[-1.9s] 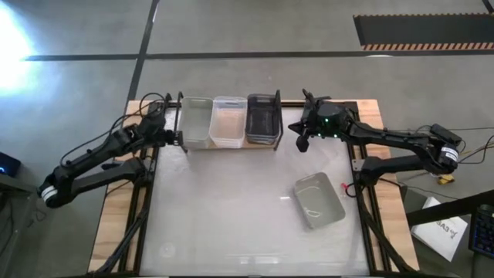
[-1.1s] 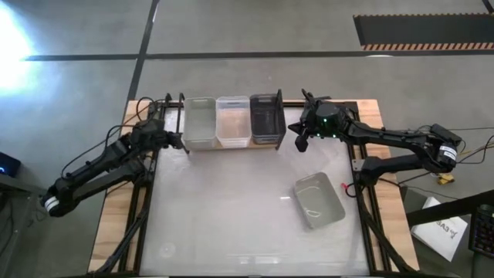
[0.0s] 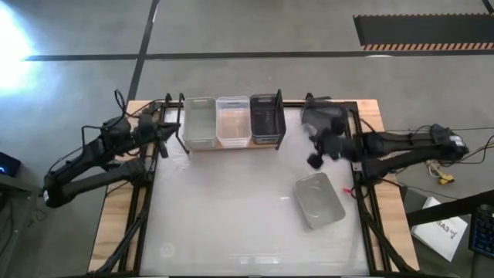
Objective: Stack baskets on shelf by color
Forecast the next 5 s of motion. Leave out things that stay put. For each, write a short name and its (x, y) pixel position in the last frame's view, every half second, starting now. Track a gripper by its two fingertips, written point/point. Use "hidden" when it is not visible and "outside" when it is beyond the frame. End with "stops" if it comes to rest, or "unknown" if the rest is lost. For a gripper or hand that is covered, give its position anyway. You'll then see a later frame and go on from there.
grey plastic basket: (319, 200) (319, 200) (318, 200) (310, 207) (257, 196) (224, 189) stops
robot's left gripper: (184, 125)/(184, 125) (211, 154)/(211, 154) (234, 192)/(234, 192) (228, 218)/(228, 218) (211, 223)/(211, 223) (203, 228)/(203, 228) (205, 228)/(205, 228) (233, 218)/(233, 218) (229, 204)/(230, 214) (229, 203)/(232, 214) (228, 210)/(228, 210)
robot's right gripper: (308, 138)/(308, 138) (324, 215)/(324, 215) (334, 228)/(333, 221) (307, 234)/(307, 234) (244, 219)/(244, 219) (223, 214)/(221, 208) (259, 213)/(258, 205) (282, 230)/(283, 223) stops

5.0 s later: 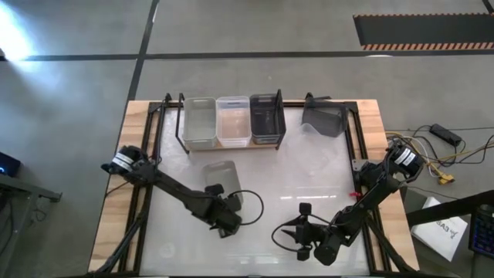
grey plastic basket: (222, 187) (223, 188) (223, 188) (222, 186) (219, 180) (215, 175) (211, 153) (202, 118) (196, 110) (197, 115) (197, 115)
robot's left gripper: (228, 210)/(228, 210) (225, 212)/(225, 212) (227, 209)/(229, 218) (228, 211)/(229, 214) (224, 209)/(224, 209) (218, 200)/(218, 200) (216, 184)/(216, 184) (199, 132)/(199, 132) (195, 130)/(195, 130) (197, 134)/(197, 134) (196, 131)/(196, 135)

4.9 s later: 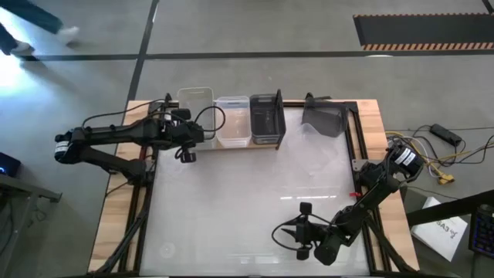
grey plastic basket: (197, 114) (197, 116) (197, 117) (197, 118) (198, 122) (199, 126) stops
clear plastic basket: (313, 148) (313, 148) (313, 148) (313, 148) (313, 148) (313, 148) (313, 148) (313, 148) (313, 148) (313, 148) (302, 165)
robot's left gripper: (196, 132)/(196, 134) (199, 130)/(200, 136) (199, 137)/(199, 143) (199, 138)/(199, 138) (199, 139)/(199, 139) (200, 138)/(200, 142) (200, 133)/(202, 140) (226, 162)/(227, 164) (225, 214)/(225, 215) (224, 224)/(224, 226) (224, 226)/(223, 227)
robot's right gripper: (281, 228)/(282, 225) (281, 228)/(282, 225) (281, 228)/(282, 225) (281, 228)/(282, 225) (281, 228)/(282, 225) (281, 228)/(282, 225) (281, 228)/(282, 225) (309, 200)/(310, 198) (318, 180)/(319, 174) (323, 173)/(320, 165) (319, 181)/(319, 180)

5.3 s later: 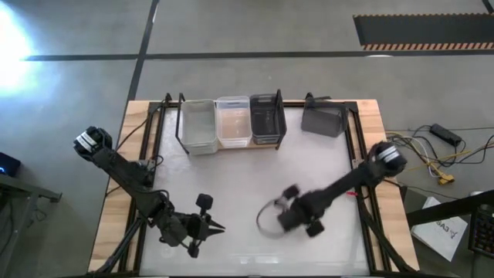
clear plastic basket: (287, 189) (267, 218) (259, 229) (259, 229) (259, 229) (259, 227) (259, 206) (241, 135) (241, 110) (236, 110) (232, 112)
robot's left gripper: (225, 229)/(224, 230) (228, 221)/(227, 223) (242, 212)/(240, 221) (260, 204)/(256, 218) (256, 197)/(252, 209) (254, 202)/(252, 207) (247, 193)/(247, 193) (222, 130)/(222, 130) (220, 110)/(220, 110) (215, 111)/(215, 111) (215, 114)/(215, 114)
robot's right gripper: (299, 213)/(299, 212) (278, 237)/(276, 236) (280, 249)/(275, 241) (298, 240)/(298, 235) (294, 240)/(295, 238) stops

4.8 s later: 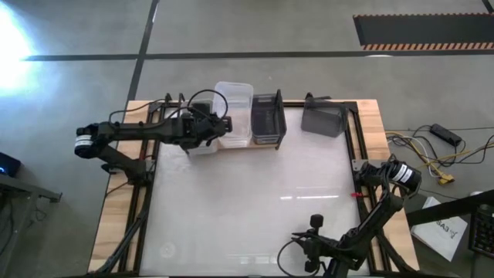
clear plastic basket: (232, 110) (233, 114) (233, 118) stops
black translucent basket: (324, 119) (324, 119) (324, 119) (324, 119) (324, 119) (324, 119) (325, 117) (326, 116) (326, 116) (325, 124) (323, 157)
robot's left gripper: (215, 112)/(215, 112) (215, 114)/(216, 114) (219, 110)/(225, 112) (234, 171)/(236, 176) (236, 211)/(238, 215) stops
robot's right gripper: (292, 237)/(292, 235) (292, 237)/(292, 235) (292, 237)/(292, 235) (298, 229)/(299, 227) (311, 159)/(313, 156) (309, 140)/(311, 132) (320, 134)/(321, 128) (322, 142)/(322, 141) (320, 128)/(320, 127) (320, 138)/(320, 134) (307, 164)/(307, 164)

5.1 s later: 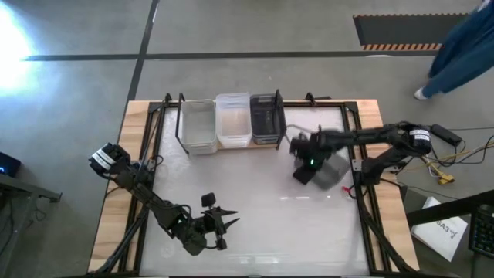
black translucent basket: (322, 164) (285, 194) (262, 203) (249, 208) (251, 207) (253, 207) (261, 196) (259, 137) (264, 114) (270, 110) (273, 111)
robot's left gripper: (237, 213)/(239, 217) (237, 213)/(239, 217) (237, 213)/(239, 218) (237, 216)/(238, 220) (225, 224)/(226, 229) (214, 229)/(214, 235) stops
robot's right gripper: (306, 174)/(306, 174) (268, 205)/(269, 204) (251, 207)/(251, 200) (272, 225)/(268, 215) (270, 233)/(264, 226) (266, 232)/(266, 232) (267, 228)/(267, 228) (256, 171)/(256, 171) (259, 126)/(259, 126) (266, 131)/(266, 131) (269, 133)/(269, 133)

